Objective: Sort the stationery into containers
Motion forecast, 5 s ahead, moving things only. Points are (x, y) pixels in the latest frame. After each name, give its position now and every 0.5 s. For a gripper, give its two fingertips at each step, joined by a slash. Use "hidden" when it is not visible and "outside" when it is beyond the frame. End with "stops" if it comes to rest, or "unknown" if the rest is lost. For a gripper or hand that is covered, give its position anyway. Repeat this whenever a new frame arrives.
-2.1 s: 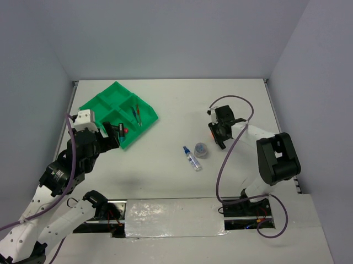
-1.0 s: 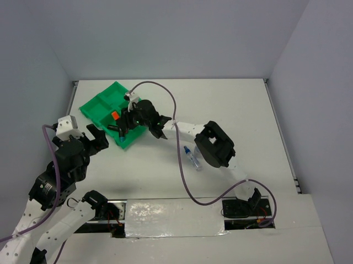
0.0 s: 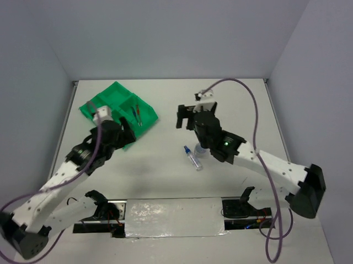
clear bottle with blue cap: (192, 158) (192, 158) (192, 158) (192, 159) (187, 157) (175, 140) hidden hidden hidden hidden hidden
robot's left gripper: (115, 139)/(134, 133) (165, 148)/(182, 141) (175, 152)/(190, 145) (179, 154)/(189, 149) (180, 153)/(184, 152) (156, 110)/(161, 108) (106, 60)/(110, 58) (105, 70)/(110, 68) (108, 79)/(113, 78) (108, 86)/(114, 85) (104, 90)/(119, 85)
robot's right gripper: (179, 112)/(199, 110) (214, 133)/(234, 136) (211, 139)/(232, 140) (210, 140)/(230, 140) (210, 141)/(230, 140) (209, 140)/(229, 140) (205, 142)/(225, 141) (200, 145)/(220, 142) stops

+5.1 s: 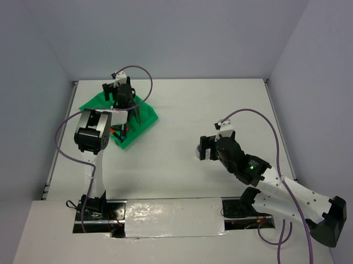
small round clear jar: (201, 150) (201, 150) (201, 150) hidden hidden hidden hidden hidden hidden hidden (100, 109)
robot's left gripper: (104, 88)/(119, 83) (132, 56)/(152, 52) (185, 134)/(200, 142) (199, 139)/(212, 151) (200, 142)/(210, 151) (197, 144)/(208, 154) (164, 118)/(177, 121) (76, 97)/(85, 88) (83, 104)/(92, 95) (88, 110)/(99, 100) (79, 99)/(93, 87)
robot's right gripper: (199, 147)/(218, 143) (204, 142)/(223, 140) (226, 137)/(245, 141) (228, 139)/(246, 143) (227, 140)/(246, 143) (226, 140)/(244, 143) (222, 142)/(240, 144) (207, 144)/(225, 143) stops

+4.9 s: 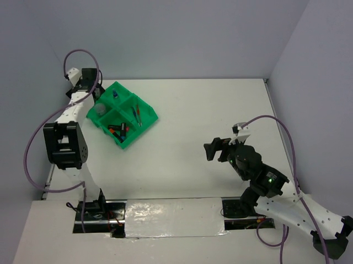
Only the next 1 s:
robot's left gripper: (81, 104)/(94, 92) (69, 115)/(87, 103) (68, 145)/(88, 135)
robot's right gripper: (205, 144)/(223, 141) (222, 131)/(243, 131) (248, 135)/(270, 137)

